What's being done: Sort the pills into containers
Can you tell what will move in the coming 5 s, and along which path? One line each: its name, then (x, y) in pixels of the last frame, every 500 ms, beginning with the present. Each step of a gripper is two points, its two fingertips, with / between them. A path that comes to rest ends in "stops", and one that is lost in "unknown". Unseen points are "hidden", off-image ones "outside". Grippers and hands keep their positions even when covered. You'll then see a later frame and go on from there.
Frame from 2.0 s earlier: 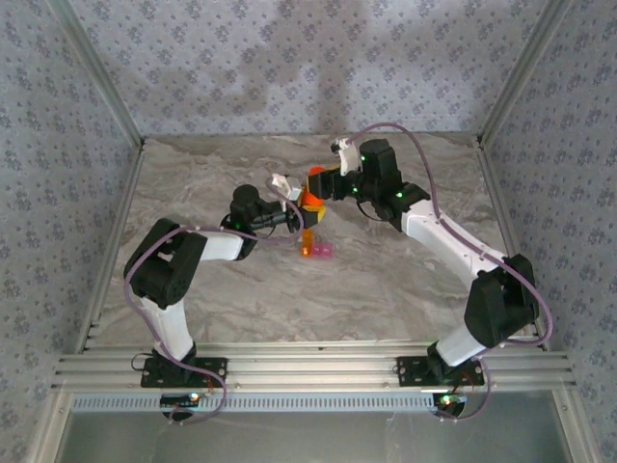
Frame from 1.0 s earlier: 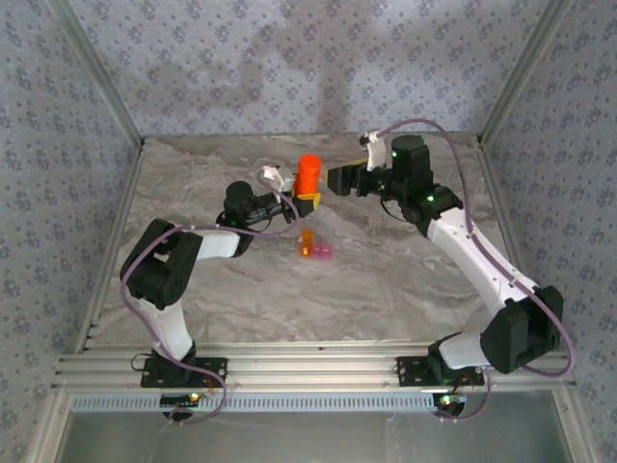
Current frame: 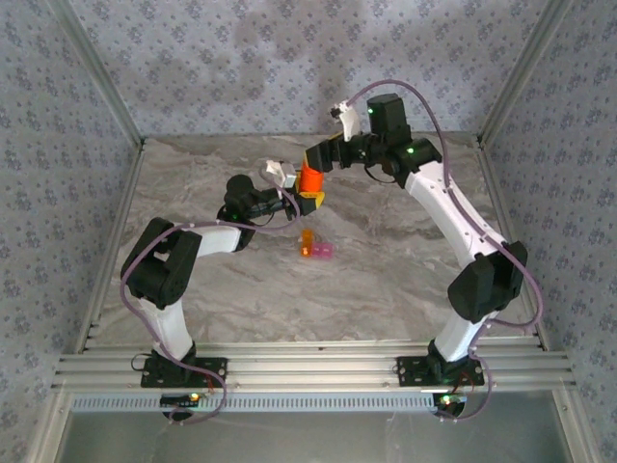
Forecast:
robot's left gripper: (317, 180)/(323, 192) (317, 180)/(323, 192) (317, 181)/(323, 193) (310, 189)/(318, 200) (307, 189)/(316, 200) (310, 183)/(319, 195) (314, 180)/(322, 191) (320, 180)/(326, 192) (323, 183)/(327, 195) stops
robot's right gripper: (305, 154)/(326, 145) (300, 160)/(317, 151) (301, 160)/(312, 153) (298, 168)/(310, 164) (297, 167)/(310, 165) (297, 161)/(314, 160) (307, 151)/(329, 148) (325, 148)/(342, 138) (310, 156)/(324, 146) (308, 161)/(318, 154) (307, 164)/(316, 159)

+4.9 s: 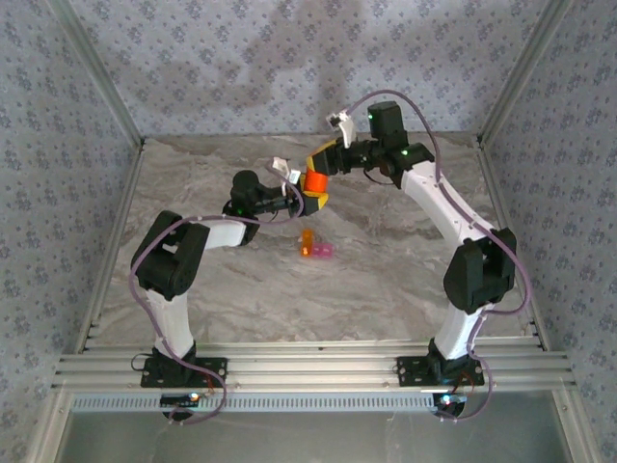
orange pill bottle with cap: (316, 177) (310, 188) (310, 186) (312, 181) (312, 178) (312, 179) (312, 181) (312, 185) stops
robot's left gripper: (322, 183)/(327, 194) (315, 195)/(321, 204) (314, 192)/(321, 202) (315, 186)/(322, 196) (316, 185)/(322, 196) (316, 186)/(322, 197) (316, 188)/(322, 199) (316, 191)/(323, 202) (314, 197)/(320, 206) (311, 196)/(317, 206) (310, 186)/(317, 197)
robot's right gripper: (308, 161)/(316, 155) (303, 170)/(316, 168) (304, 168)/(318, 166) (319, 154)/(338, 152) (328, 142)/(341, 141) (309, 159)/(316, 157) (309, 163)/(315, 161) (311, 167)/(316, 165) (310, 172)/(314, 170) (306, 170)/(310, 169) (306, 157)/(314, 156)

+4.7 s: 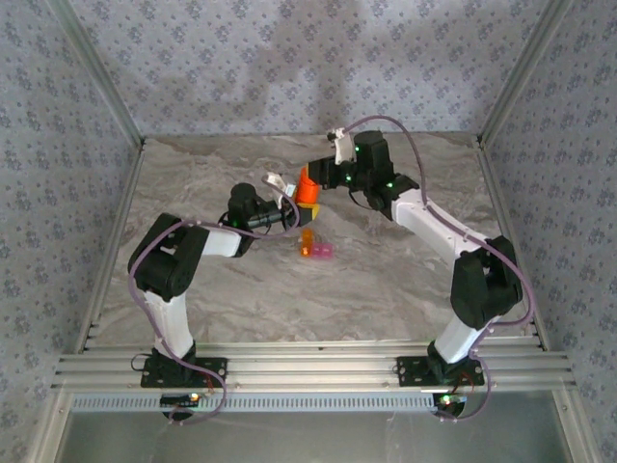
orange pill bottle with cap: (308, 188) (308, 183) (309, 178) (309, 178) (310, 179) (312, 179) (312, 177) (309, 178) (306, 180) (307, 176) (307, 170)
robot's left gripper: (310, 194)/(317, 204) (310, 184)/(317, 194) (313, 182)/(319, 195) (314, 184)/(320, 196) (314, 184)/(320, 196) (315, 184)/(321, 196) (314, 183)/(320, 195) (316, 178)/(321, 190) (310, 184)/(317, 195) (312, 181)/(318, 193) (312, 172)/(317, 186)
robot's right gripper: (306, 168)/(310, 167) (310, 146)/(322, 144) (315, 157)/(331, 149) (302, 166)/(315, 156) (302, 166)/(310, 160) (306, 162)/(314, 158) (307, 164)/(314, 158) (307, 160)/(314, 154) (297, 164)/(307, 160) (300, 163)/(307, 157) (299, 157)/(305, 148)

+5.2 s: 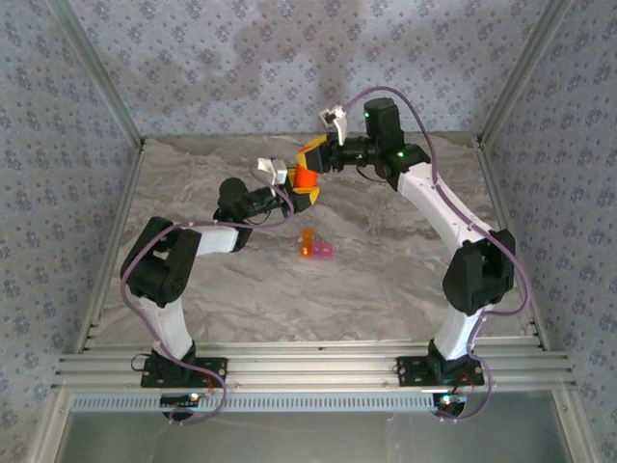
orange pill bottle with cap: (307, 171) (307, 177) (305, 170) (305, 169) (305, 169) (305, 169) (305, 170) (305, 171) (303, 179) (306, 183) (303, 189)
robot's left gripper: (311, 175)/(317, 187) (311, 180)/(317, 191) (307, 173)/(315, 185) (306, 171)/(314, 183) (307, 172)/(314, 184) (307, 172)/(314, 184) (305, 171)/(313, 183) (306, 174)/(313, 185) (305, 184)/(311, 195) (307, 188)/(313, 199) (305, 195)/(310, 205)
robot's right gripper: (299, 157)/(305, 150) (298, 160)/(309, 156) (298, 153)/(306, 147) (306, 132)/(311, 124) (308, 140)/(316, 135) (308, 139)/(315, 137) (301, 146)/(308, 144) (301, 152)/(307, 149) (296, 165)/(304, 160) (300, 172)/(307, 165) (297, 176)/(304, 171)

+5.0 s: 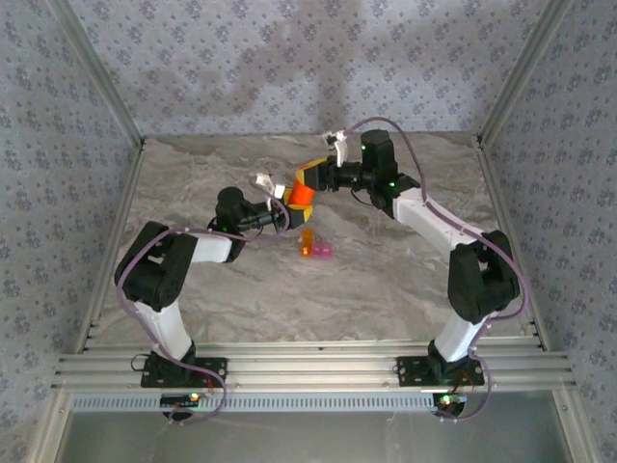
orange pill bottle with cap: (303, 189) (301, 187) (300, 188) (301, 190) (301, 191) (302, 191) (300, 187) (297, 177) (294, 167) stops
robot's left gripper: (305, 195)/(310, 205) (303, 193)/(309, 203) (303, 192)/(309, 203) (304, 194)/(311, 205) (305, 196)/(311, 207) (305, 196)/(311, 207) (305, 195)/(312, 206) (297, 176)/(305, 187) (299, 172)/(307, 183) (304, 173)/(311, 185) (305, 174)/(311, 185)
robot's right gripper: (297, 176)/(304, 171) (296, 171)/(303, 170) (293, 173)/(301, 171) (292, 178)/(301, 174) (293, 181)/(302, 176) (294, 180)/(303, 175) (294, 177)/(304, 173) (296, 182)/(312, 178) (314, 155)/(330, 149) (296, 154)/(311, 144) (291, 157)/(303, 148)

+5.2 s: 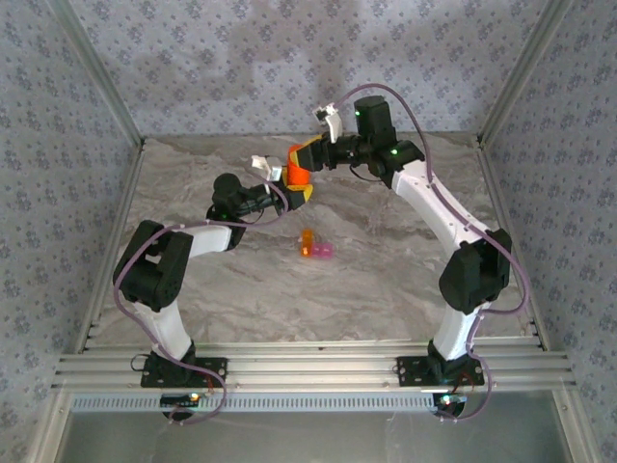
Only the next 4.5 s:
orange pill bottle with cap: (298, 169) (299, 171) (299, 179) (301, 180) (304, 179) (307, 179) (308, 189) (321, 187) (328, 184) (330, 183)
robot's left gripper: (305, 174)/(311, 186) (304, 177)/(311, 188) (302, 187)/(310, 196) (303, 184)/(311, 194) (307, 173)/(314, 184) (310, 184)/(316, 196) (310, 200)/(315, 211) (325, 198)/(330, 209) (333, 194)/(337, 206) (335, 195)/(340, 207)
robot's right gripper: (292, 156)/(301, 150) (292, 159)/(301, 154) (292, 167)/(304, 165) (295, 164)/(311, 163) (346, 149)/(367, 148) (349, 171)/(368, 171) (344, 182)/(363, 178) (333, 193)/(348, 184) (323, 191)/(337, 180) (320, 187)/(329, 180)

